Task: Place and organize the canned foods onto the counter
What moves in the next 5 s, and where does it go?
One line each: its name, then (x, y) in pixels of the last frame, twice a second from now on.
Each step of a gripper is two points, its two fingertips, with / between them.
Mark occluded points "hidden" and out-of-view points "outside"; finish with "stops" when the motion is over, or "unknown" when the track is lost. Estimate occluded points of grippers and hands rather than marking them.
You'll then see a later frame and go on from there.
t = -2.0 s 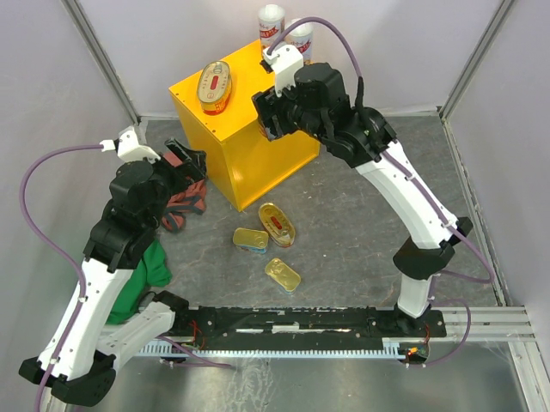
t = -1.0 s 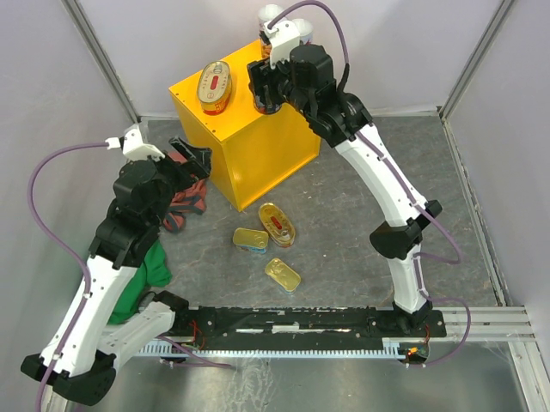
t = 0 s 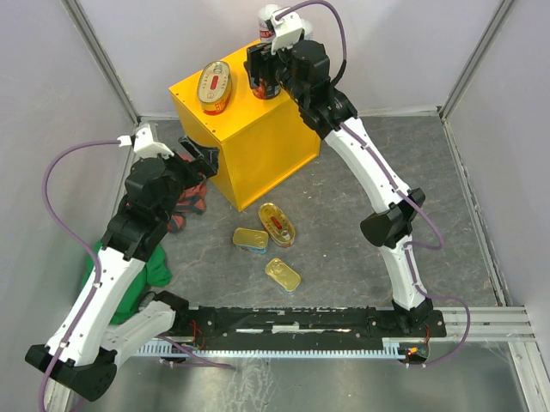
dark cylindrical can with red label: (265, 73) (264, 72) (264, 71) (264, 70) (262, 65) (263, 60) stops
oval gold tin with yellow-red label: (214, 88) (214, 88) (214, 88) (214, 88) (214, 88) (214, 88) (214, 88) (214, 87) (210, 86) (204, 84) (203, 83)
robot's left gripper: (189, 160)/(215, 148) (188, 160)/(215, 149) (188, 157)/(214, 144) (186, 142)/(212, 127) (185, 134)/(211, 118) (182, 125)/(209, 108) (165, 124)/(189, 103) (158, 118)/(180, 95) (157, 117)/(177, 93) stops
robot's right gripper: (246, 63)/(275, 51) (248, 57)/(279, 42) (277, 57)/(281, 55) (270, 76)/(272, 75) (261, 89)/(264, 88) (259, 84)/(265, 82) (233, 100)/(240, 96) (220, 97)/(229, 92) (210, 95)/(219, 90) (201, 92)/(211, 87) (201, 92)/(216, 84)

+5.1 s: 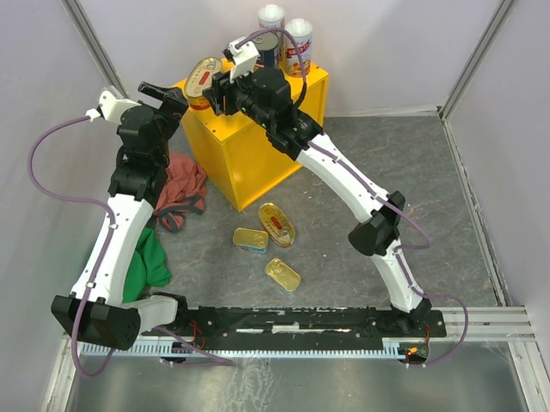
oval gold tin with yellow-red label: (203, 83) (204, 83) (205, 83) (205, 83) (205, 83) (205, 83) (205, 83) (207, 82) (211, 79) (217, 75) (221, 71)
robot's left gripper: (161, 115)/(176, 89) (170, 118)/(182, 92) (170, 113)/(180, 87) (174, 104)/(195, 86) (177, 104)/(206, 97) (178, 96)/(208, 94) (184, 96)/(214, 97) (192, 90)/(221, 95) (199, 86)/(222, 94) (205, 80)/(226, 90) (211, 73)/(230, 84)
robot's right gripper: (202, 93)/(218, 84) (232, 92)/(249, 82) (241, 98)/(258, 88) (249, 96)/(267, 86) (262, 103)/(280, 93) (265, 106)/(283, 96) (269, 108)/(288, 96) (271, 115)/(290, 104) (278, 116)/(297, 105) (280, 113)/(300, 102) (284, 109)/(303, 98)

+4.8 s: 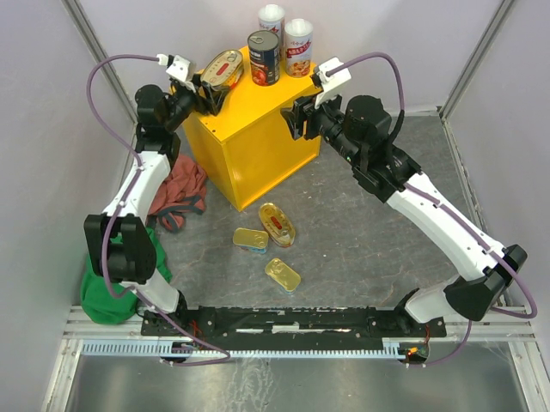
oval gold tin with yellow-red label: (221, 72) (221, 69) (222, 65) (222, 65) (225, 64) (225, 63) (225, 63) (232, 63) stops
robot's left gripper: (210, 76)/(229, 87) (207, 69)/(231, 82) (193, 70)/(221, 77) (201, 71)/(228, 79) (206, 71)/(232, 78) (205, 66)/(232, 73) (208, 64)/(234, 71) (220, 66)/(241, 76) (205, 65)/(231, 72) (202, 66)/(229, 72) (209, 77)/(236, 85)

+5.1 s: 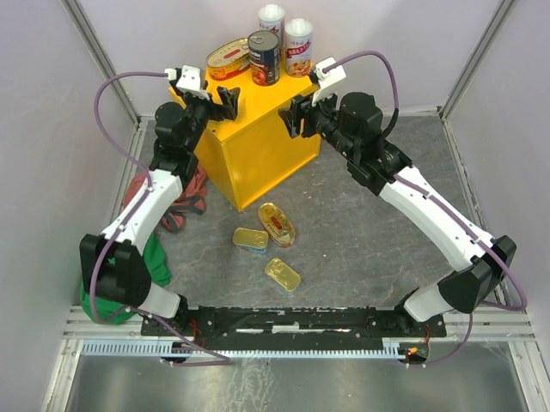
oval gold tin with yellow-red label: (277, 225) (277, 225) (277, 225) (277, 225) (277, 225) (277, 226) (279, 227) (283, 227) (287, 216) (286, 199) (286, 196)
robot's left gripper: (209, 81)/(238, 87) (193, 115)/(226, 112) (196, 174)/(224, 168) (201, 191)/(228, 185) (202, 193)/(229, 188) (202, 195)/(229, 189) (201, 197)/(227, 191) (210, 193)/(236, 190) (234, 185)/(260, 185) (257, 178)/(279, 177) (267, 178)/(283, 174)
robot's right gripper: (280, 111)/(299, 100) (278, 144)/(297, 132) (278, 218)/(297, 203) (280, 237)/(301, 222) (277, 241)/(297, 226) (276, 243)/(296, 229) (275, 240)/(291, 227) (285, 241)/(301, 227) (292, 236)/(309, 220) (290, 222)/(307, 204) (291, 220)/(307, 201)

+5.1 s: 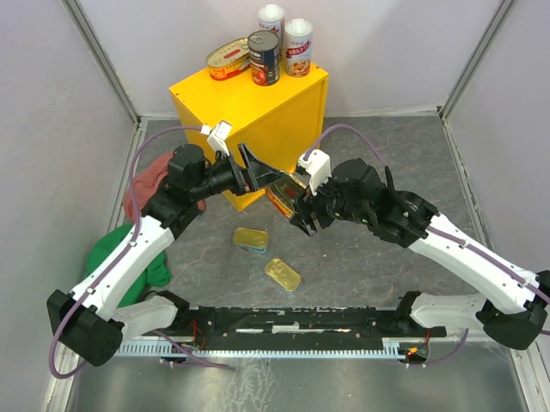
oval gold tin with yellow-red label: (286, 195) (286, 191) (288, 189) (288, 182) (275, 164) (253, 142) (240, 130) (233, 118) (231, 118) (232, 124) (233, 124)
robot's left gripper: (269, 179)/(284, 175) (276, 181)/(285, 178) (282, 179)/(287, 176) (281, 172)/(286, 167) (273, 153)/(277, 148) (245, 120)/(249, 114) (232, 112)/(236, 106) (235, 119)/(240, 112) (242, 133)/(248, 126) (234, 124)/(238, 114) (236, 123)/(239, 116)
robot's right gripper: (290, 220)/(307, 201) (289, 217)/(305, 198) (292, 216)/(309, 197) (292, 210)/(309, 190) (283, 195)/(301, 175) (256, 168)/(275, 147) (245, 158)/(263, 138) (242, 154)/(260, 135) (236, 146)/(254, 126) (239, 155)/(256, 135) (240, 155)/(257, 134)

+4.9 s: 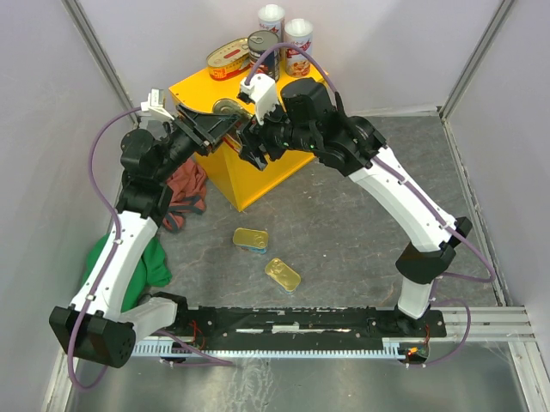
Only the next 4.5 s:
oval gold tin with yellow-red label: (233, 124) (230, 124) (218, 116) (208, 95) (203, 63) (207, 44) (215, 40) (216, 46) stops
robot's left gripper: (236, 123)/(239, 116) (231, 121)/(232, 112) (211, 118)/(211, 106) (195, 90)/(194, 77) (193, 62)/(192, 48) (196, 45)/(195, 31) (203, 39)/(204, 24) (204, 47)/(206, 32) stops
robot's right gripper: (240, 155)/(257, 134) (239, 149)/(258, 127) (246, 126)/(272, 102) (259, 134)/(286, 112) (265, 131)/(291, 111) (264, 122)/(286, 107) (268, 117)/(290, 101) stops

